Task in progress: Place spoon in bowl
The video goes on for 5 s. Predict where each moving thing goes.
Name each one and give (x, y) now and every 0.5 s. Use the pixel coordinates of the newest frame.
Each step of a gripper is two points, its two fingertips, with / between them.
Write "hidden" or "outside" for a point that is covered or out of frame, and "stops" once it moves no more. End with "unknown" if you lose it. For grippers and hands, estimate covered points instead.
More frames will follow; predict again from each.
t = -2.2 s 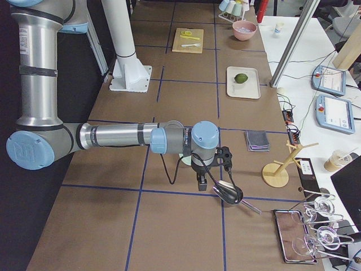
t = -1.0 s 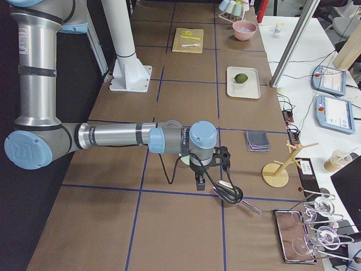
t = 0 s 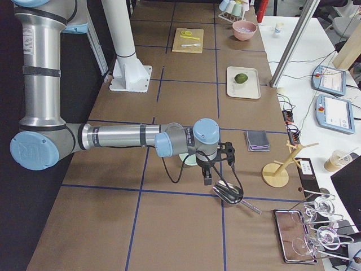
light green bowl: (191, 158) (191, 158) (191, 157) (193, 151) (196, 140) (199, 128) (200, 114) (198, 96) (195, 78) (194, 73) (193, 75)
robot's right gripper: (205, 162)/(207, 181) (200, 152)/(200, 169) (192, 152)/(193, 169) (191, 156)/(191, 171) (192, 160)/(192, 168) (193, 151)/(193, 152) (201, 112)/(201, 112) (198, 85)/(198, 85) (193, 77)/(193, 77) (190, 80)/(190, 81) (190, 80)/(190, 80)

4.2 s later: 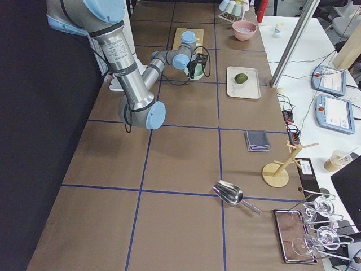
robot's left gripper: outside outside outside outside outside (196, 7)/(197, 12) (192, 26)/(193, 32) (193, 37)/(194, 42) (191, 42)/(192, 47) stops
robot's right gripper: (192, 78)/(192, 78) (190, 81)/(190, 81) (190, 79)/(189, 81) (193, 74)/(190, 82) (201, 77)/(200, 87) (210, 86)/(211, 97) (214, 98)/(217, 111) (214, 103)/(218, 116) stops

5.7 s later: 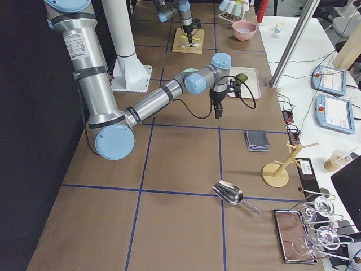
white spoon: (191, 45) (190, 43) (189, 45) (189, 54) (189, 63) (189, 69) (188, 73) (188, 76) stops
robot's left gripper: (192, 43)/(192, 46) (192, 44)/(192, 45) (188, 40)/(188, 41) (189, 46)/(189, 47) (190, 63)/(191, 64) (188, 70)/(188, 71) (188, 71)/(189, 73) (189, 62)/(191, 68) (195, 37)/(195, 43) (206, 17)/(204, 23) (210, 1)/(207, 6)
robot's right gripper: (214, 105)/(217, 118) (214, 105)/(217, 118) (213, 106)/(216, 119) (210, 117)/(212, 131) (209, 125)/(213, 141) (209, 127)/(213, 142) (209, 127)/(213, 143) (207, 130)/(211, 145) (203, 146)/(207, 164) (197, 166)/(201, 186) (194, 173)/(195, 194)

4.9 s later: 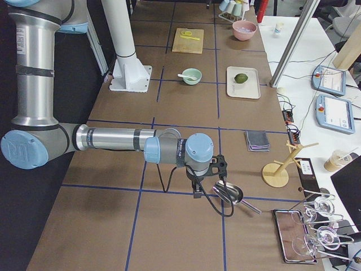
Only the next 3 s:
robot's left gripper: (210, 3)/(208, 9) outside outside stops

